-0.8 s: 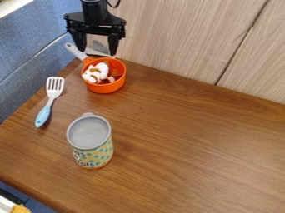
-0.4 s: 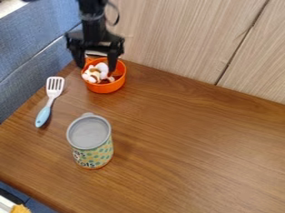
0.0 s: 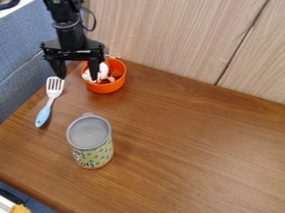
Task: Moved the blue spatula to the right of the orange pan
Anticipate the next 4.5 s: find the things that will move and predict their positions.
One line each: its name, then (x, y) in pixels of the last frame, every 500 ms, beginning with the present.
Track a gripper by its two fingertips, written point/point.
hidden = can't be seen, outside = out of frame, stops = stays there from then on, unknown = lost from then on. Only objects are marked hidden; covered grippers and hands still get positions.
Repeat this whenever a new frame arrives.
blue-handled spatula: (50, 101) (50, 101) (50, 101) (51, 102) (50, 104) (54, 86) (102, 71) (142, 81) (148, 92) (147, 93)
black robot gripper: (62, 79)/(94, 81) (41, 101)/(73, 102) (37, 111)/(62, 111) (41, 111)/(56, 112) (43, 112)/(51, 113) (46, 94)/(54, 94) (94, 77)/(102, 78) (135, 86)/(143, 88) (141, 97)/(149, 99) (136, 98)/(151, 101)

